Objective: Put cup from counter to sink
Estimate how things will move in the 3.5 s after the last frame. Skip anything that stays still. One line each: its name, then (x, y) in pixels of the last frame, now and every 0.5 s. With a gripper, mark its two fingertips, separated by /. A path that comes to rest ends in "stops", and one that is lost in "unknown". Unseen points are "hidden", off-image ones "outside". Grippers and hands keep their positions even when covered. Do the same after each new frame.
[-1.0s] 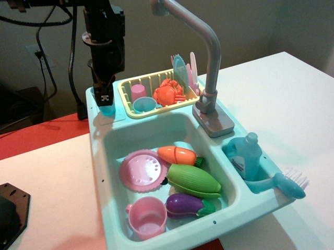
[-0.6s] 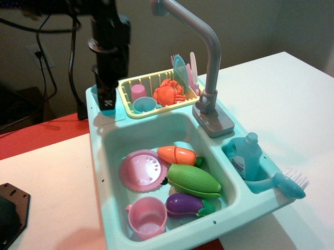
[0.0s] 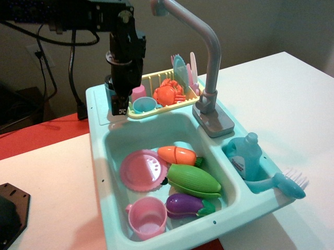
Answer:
blue plastic tumbler: (116, 92) (111, 97) (119, 102) (140, 115) (153, 147) (148, 152) (134, 149) (137, 149)
black robot gripper: (120, 115)/(117, 103) (117, 113)/(112, 103) (125, 119)/(120, 108) (148, 137)/(142, 125) (161, 174)/(156, 161) (156, 178)/(151, 164) (142, 167)/(134, 153) (122, 136)/(113, 124)

